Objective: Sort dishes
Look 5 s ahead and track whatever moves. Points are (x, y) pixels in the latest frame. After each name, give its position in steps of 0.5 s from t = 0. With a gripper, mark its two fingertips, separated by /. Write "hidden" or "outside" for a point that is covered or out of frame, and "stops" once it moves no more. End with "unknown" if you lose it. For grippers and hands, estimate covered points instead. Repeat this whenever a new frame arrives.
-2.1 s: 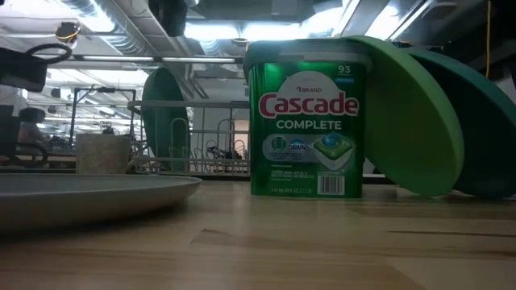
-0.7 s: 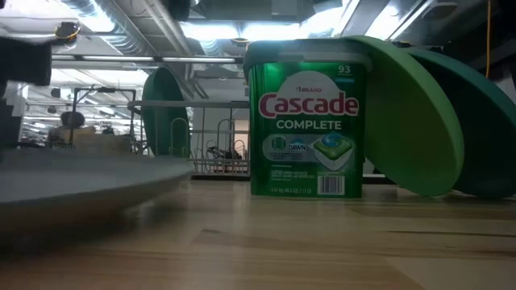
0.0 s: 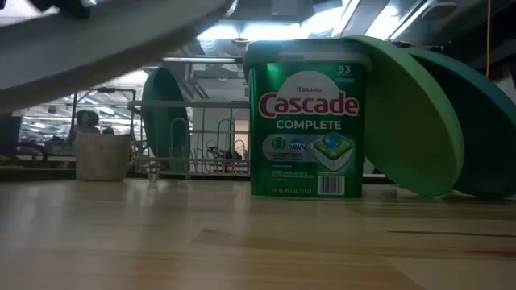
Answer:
gray plate: (85, 42) (129, 12) (159, 3) (177, 4) (191, 6) (197, 10) (202, 11) (206, 12) stops
robot's left gripper: (92, 13)/(92, 13) outside outside outside outside outside outside outside stops

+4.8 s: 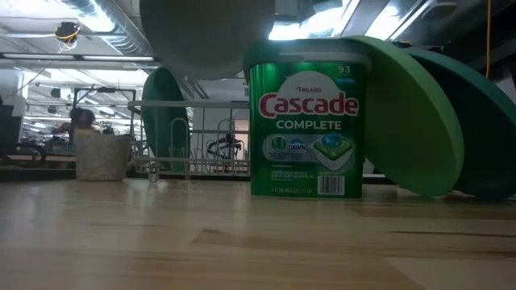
gray plate: (208, 12) (213, 12) (212, 12) (214, 12) (221, 10) (221, 10) (221, 10) (220, 10) (218, 10) (219, 10) (224, 11)

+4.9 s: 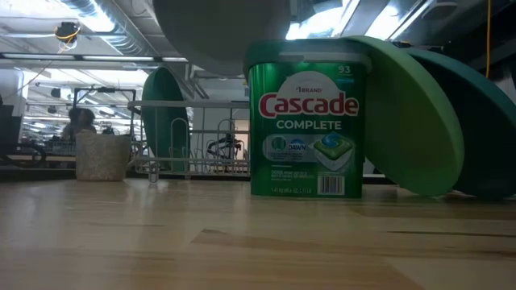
gray plate: (223, 10) (231, 18) (227, 8) (227, 8) (230, 29) (224, 60) (218, 92) (206, 103) (199, 97) (189, 87) (200, 98)
white wire dish rack: (226, 140) (226, 140) (226, 140) (226, 140) (226, 140) (226, 140) (226, 140) (219, 140) (206, 140) stops
dark green plate: (165, 120) (165, 120) (165, 120) (165, 120) (165, 120) (165, 120) (165, 120) (162, 120) (150, 119) stops
robot's right gripper: outside outside outside outside outside (215, 20)/(216, 22) (221, 37)/(221, 38) (208, 36)/(208, 37) (206, 26)/(206, 27) (206, 20)/(206, 21) (212, 38)/(213, 39)

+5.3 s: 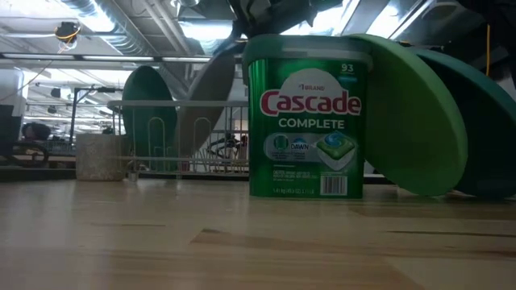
robot's left gripper: outside outside outside (175, 10)/(179, 15) (168, 20)/(170, 21) (117, 3)/(117, 3) (133, 6)/(133, 6) (123, 27)/(123, 27) (115, 29)/(115, 29) (121, 41)/(121, 41) (109, 62)/(109, 62)

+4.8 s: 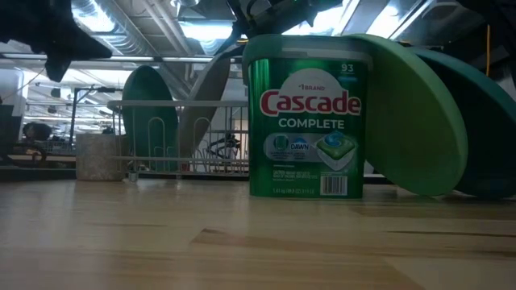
gray plate: (204, 106) (203, 107) (202, 108) (199, 112) (196, 117) (195, 119) (196, 120) (196, 120) (185, 119) (174, 118) (170, 119)
robot's left gripper: (112, 56)/(112, 56) (104, 75)/(104, 75) (104, 88)/(104, 88) stops
robot's right gripper: (217, 47)/(219, 50) (217, 47)/(218, 50) (217, 47)/(218, 50) (217, 47)/(219, 50) (216, 47)/(220, 52) (207, 31)/(220, 50) (207, 39)/(229, 64) (193, 40)/(215, 69) (174, 35)/(193, 67) (169, 42)/(188, 74) (157, 26)/(173, 64)

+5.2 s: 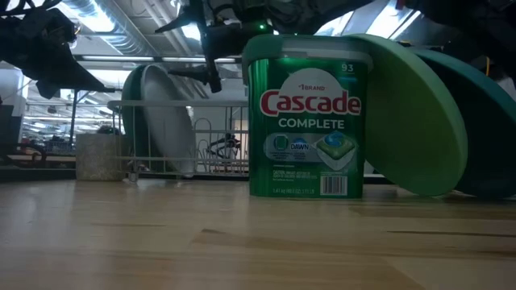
robot's left gripper: (104, 89)/(104, 88) (104, 89)/(104, 88) (104, 88)/(104, 88) (105, 86)/(105, 86) (113, 70)/(113, 70) (112, 71)/(112, 71) (117, 54)/(117, 54) (142, 41)/(142, 40) (165, 58)/(165, 58) (170, 51)/(170, 51) (171, 45)/(171, 44)
robot's right gripper: (159, 23)/(172, 62) (203, 21)/(228, 50) outside outside outside/(446, 22) outside/(430, 20) outside/(511, 22) outside outside outside outside

